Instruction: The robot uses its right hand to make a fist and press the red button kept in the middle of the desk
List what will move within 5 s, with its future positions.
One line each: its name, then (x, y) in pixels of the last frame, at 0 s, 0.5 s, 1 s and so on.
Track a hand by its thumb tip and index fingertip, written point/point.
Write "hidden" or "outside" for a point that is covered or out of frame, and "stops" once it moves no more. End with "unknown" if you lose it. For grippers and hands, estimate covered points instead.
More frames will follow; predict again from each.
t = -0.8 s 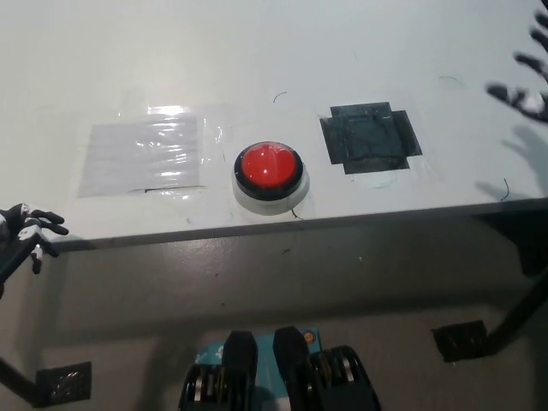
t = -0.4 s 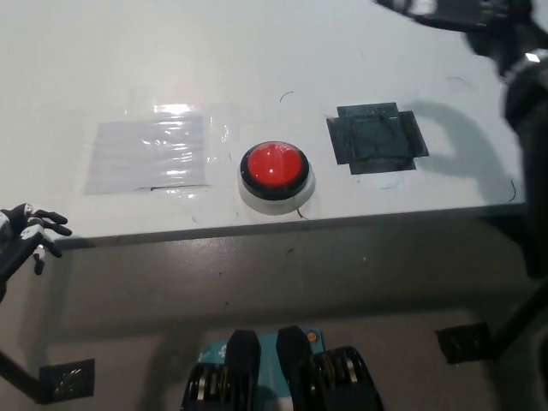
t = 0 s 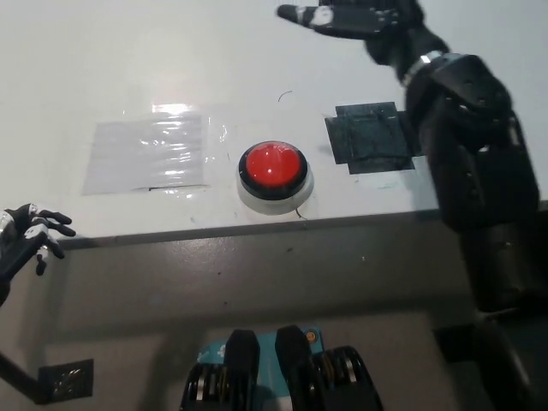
left robot hand: (63, 257)/(74, 234) (68, 248)/(82, 227) (71, 241)/(84, 220) (72, 235)/(86, 213) (74, 226)/(87, 203) (72, 223)/(85, 200) (70, 233)/(83, 210) (68, 244)/(82, 220) (65, 251)/(80, 228) (62, 256)/(74, 233) (56, 258)/(68, 234)
right robot hand: (279, 11)/(321, 0) (221, 45)/(266, 31) (220, 99)/(257, 89) (233, 148)/(259, 141) (239, 153)/(263, 145) (240, 154)/(266, 136) (241, 144)/(264, 128) (254, 85)/(276, 72) (320, 35)/(339, 21) (436, 67)/(452, 55) (485, 140)/(497, 131)

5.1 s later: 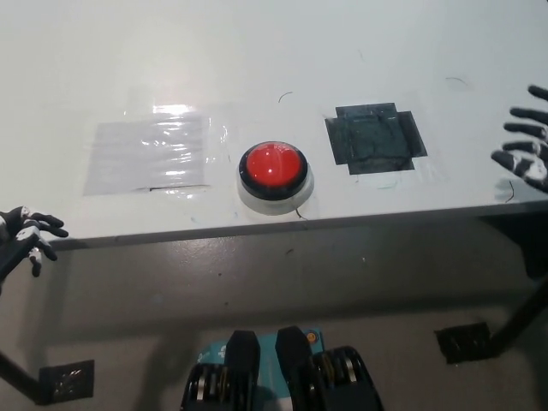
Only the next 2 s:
right robot hand: (493, 155)/(503, 146) (504, 189)/(516, 169) (504, 190)/(517, 172) stops

